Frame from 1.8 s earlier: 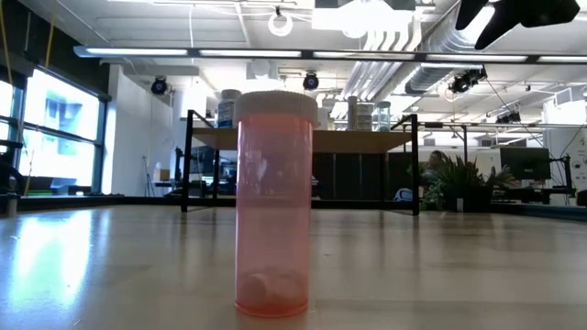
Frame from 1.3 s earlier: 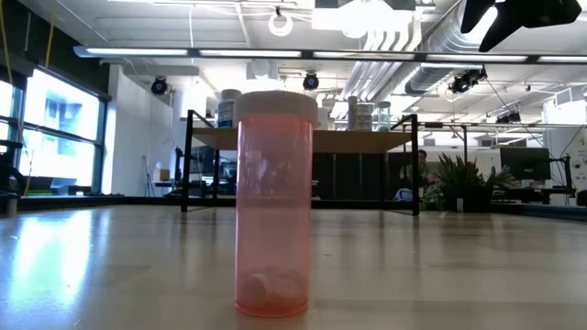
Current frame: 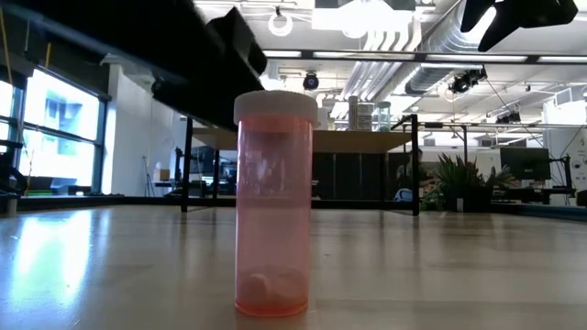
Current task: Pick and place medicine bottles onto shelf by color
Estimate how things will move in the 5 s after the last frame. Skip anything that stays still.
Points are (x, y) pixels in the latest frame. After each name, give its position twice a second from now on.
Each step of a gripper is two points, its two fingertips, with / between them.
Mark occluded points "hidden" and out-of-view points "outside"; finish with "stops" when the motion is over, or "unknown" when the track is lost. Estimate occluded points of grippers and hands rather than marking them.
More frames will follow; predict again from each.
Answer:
pink pill bottle with white cap: (273, 204) (273, 204) (272, 204) (293, 161) (333, 73) (308, 61) (283, 50) (277, 74) (275, 106) (272, 119) (273, 121)
robot's left gripper: (292, 139)/(224, 79) (324, 156)/(293, 113) (316, 156)/(296, 132) (313, 125)/(298, 100) (351, 57)/(349, 40) (331, 38)/(334, 31) (285, 39)/(289, 36) (271, 64)/(276, 61) (278, 98)/(283, 95) (271, 114)/(275, 112) (274, 110)/(279, 109)
robot's right gripper: (466, 34)/(482, 51) (466, 34)/(482, 51) (466, 34)/(482, 51) (468, 34)/(484, 51) (465, 34)/(481, 51) (459, 36)/(475, 51) (457, 36)/(473, 52) (447, 40)/(463, 54) (437, 51)/(453, 63) stops

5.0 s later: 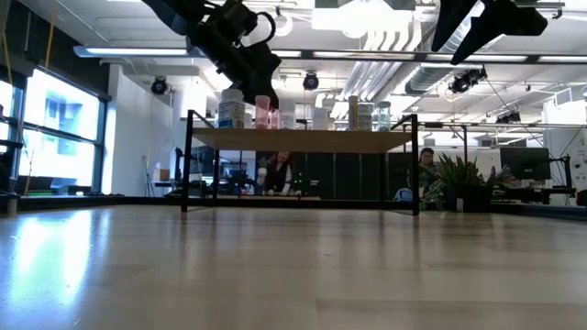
robot's left gripper: (274, 110)/(279, 108) (275, 119)/(280, 117) (273, 120)/(278, 118) (271, 121)/(280, 118) (272, 119)/(281, 116) (275, 100)/(284, 96) (272, 54)/(279, 46) (284, 12)/outside outside outside outside
robot's right gripper: (435, 53)/(452, 65) (435, 53)/(452, 65) (437, 53)/(454, 65) (437, 53)/(454, 65) (437, 53)/(454, 65) (440, 53)/(457, 65) (469, 44)/(485, 58) (575, 39)/outside outside outside outside

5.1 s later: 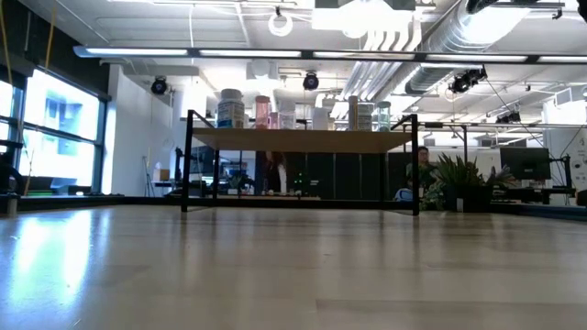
green pill bottle: hidden hidden hidden (462, 24) (364, 30) (360, 49) (374, 76) (384, 100) (386, 113) (387, 116) (388, 119)
robot's left gripper: outside outside outside outside outside (272, 18)/(270, 1) (269, 31)/(269, 16) (266, 37)/(267, 24) (262, 41)/(263, 29) stops
robot's right gripper: outside outside outside outside/(492, 7) (372, 14)/(380, 22) (362, 39)/(368, 43) (379, 69)/(384, 71) (389, 90)/(393, 93) (387, 106)/(391, 108) (387, 97)/(392, 99) (389, 105)/(393, 106)

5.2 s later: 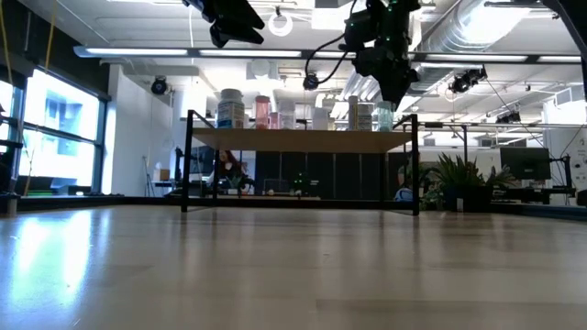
robot's left gripper: (262, 41)/(263, 28) (262, 41)/(263, 28) (262, 41)/(263, 29) (262, 42)/(263, 29) (262, 42)/(263, 29) (262, 42)/(264, 28) (251, 32)/(247, 13) outside outside outside outside
robot's right gripper: (389, 108)/(393, 110) (388, 115)/(393, 116) (383, 115)/(390, 117) (382, 114)/(389, 117) (378, 103)/(386, 106) (381, 65)/(391, 70) (398, 47)/(408, 52) (451, 68)/(465, 73) (563, 50)/(585, 60) outside outside

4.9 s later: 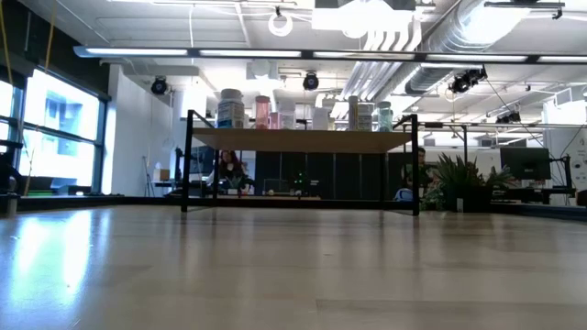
purple pill bottle: hidden hidden hidden hidden hidden hidden hidden (519, 93) (396, 39) (363, 30) (369, 51)
robot's left gripper: outside outside outside outside outside outside outside outside (264, 44)/(266, 22) (286, 48)/(294, 30) (283, 57)/(293, 41)
robot's right gripper: outside outside outside outside outside outside outside (512, 66)/(523, 78) (396, 26)/(402, 39) (367, 12)/(370, 22) (374, 43)/(377, 48)

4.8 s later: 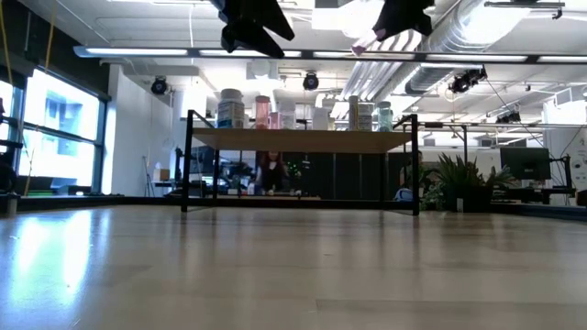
purple pill bottle: (368, 40) (370, 68) (368, 98) (368, 113) (369, 118) stops
robot's left gripper: (284, 56)/(293, 39) (283, 58)/(292, 42) (283, 58)/(292, 42) (282, 58)/(292, 42) (282, 58)/(292, 42) (282, 58)/(291, 42) (282, 58)/(291, 43) (281, 59)/(290, 44) (278, 62)/(287, 46) stops
robot's right gripper: (374, 32)/(377, 38) (373, 60)/(375, 64) (370, 93)/(371, 95) (372, 108)/(373, 109) (372, 110)/(373, 111) stops

